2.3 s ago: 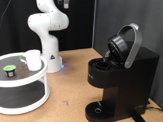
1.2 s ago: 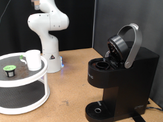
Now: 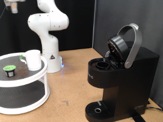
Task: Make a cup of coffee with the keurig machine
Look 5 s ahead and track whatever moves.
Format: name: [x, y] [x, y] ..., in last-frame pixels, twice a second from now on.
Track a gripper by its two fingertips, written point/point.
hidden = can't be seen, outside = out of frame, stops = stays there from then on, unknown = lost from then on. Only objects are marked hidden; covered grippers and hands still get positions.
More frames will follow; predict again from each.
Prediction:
white robot gripper: [15, 12]/[8, 9] [23, 16]/[9, 12] [22, 24]/[5, 20] [20, 34]/[1, 31] [19, 45]/[1, 43] [19, 52]/[1, 49] [19, 58]/[1, 56] [18, 65]/[0, 61] [18, 68]/[0, 65] [17, 70]/[0, 66] [15, 70]/[3, 68]

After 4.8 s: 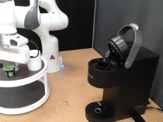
coffee pod with green top: [10, 71] [10, 70] [14, 64] [20, 56] [26, 50] [37, 48] [51, 46] [58, 45] [69, 41] [82, 36] [92, 33]
white robot gripper: [16, 70]/[2, 67] [16, 69]/[4, 67] [19, 63]/[8, 62] [23, 54]/[14, 54] [28, 47]/[20, 48] [37, 45]/[31, 46] [50, 44]/[45, 44] [58, 44]/[53, 43] [69, 41]/[65, 39] [82, 36]/[78, 34] [92, 34]/[87, 31]

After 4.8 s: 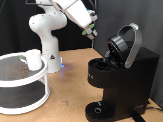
coffee pod with green top: [90, 33] [96, 34] [97, 45] [99, 56] [102, 59] [102, 59] [101, 60] [100, 61] [101, 62] [102, 62] [103, 63]
white robot gripper: [90, 33]/[86, 30] [95, 34]/[90, 32] [97, 46]/[92, 43] [99, 57]/[93, 53] [103, 60]/[96, 54] [103, 61]/[96, 55] [101, 61]/[95, 56] [100, 61]/[93, 55] [102, 57]/[93, 51] [104, 54]/[92, 46] [103, 49]/[90, 41]

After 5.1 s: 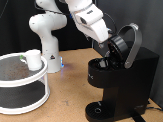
coffee pod with green top: [103, 63] [103, 63] [103, 63] [103, 66] stops
white robot gripper: [102, 48]/[90, 40] [101, 51]/[89, 43] [100, 55]/[89, 47] [102, 61]/[92, 52] [102, 56]/[92, 48] [101, 48]/[92, 42] [106, 27]/[97, 24] [112, 13]/[102, 13] [129, 11]/[117, 9] [146, 14]/[132, 11] [153, 19]/[142, 17]

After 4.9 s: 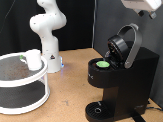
black coffee machine lid: [118, 50] [118, 50] [118, 50] [116, 50] [112, 52] [109, 56] [109, 59] stops
silver coffee machine handle: [129, 43] [129, 43] [129, 43] [124, 43] [118, 44] [113, 51] [109, 59] [109, 60] [108, 61] stops
white robot gripper: [154, 18]/[142, 16] [148, 23]/[144, 22] [142, 29]/[140, 28] [133, 28]/[131, 27] [120, 29]/[119, 28] [107, 39]/[105, 38] [99, 53]/[98, 52] [99, 53]/[97, 52] [98, 52]/[97, 51] [99, 50]/[97, 49] [97, 44]/[96, 43]

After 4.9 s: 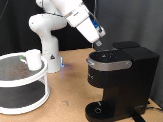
white robot gripper: [100, 45]/[98, 44] [87, 41]/[86, 40] [80, 37]/[79, 36] [65, 29]/[64, 28] [57, 28]/[56, 26] [43, 26]/[43, 24] [34, 27]/[35, 25] [25, 28]/[26, 26] [17, 29]/[19, 27] [17, 41]/[21, 37] [17, 52]/[22, 46]

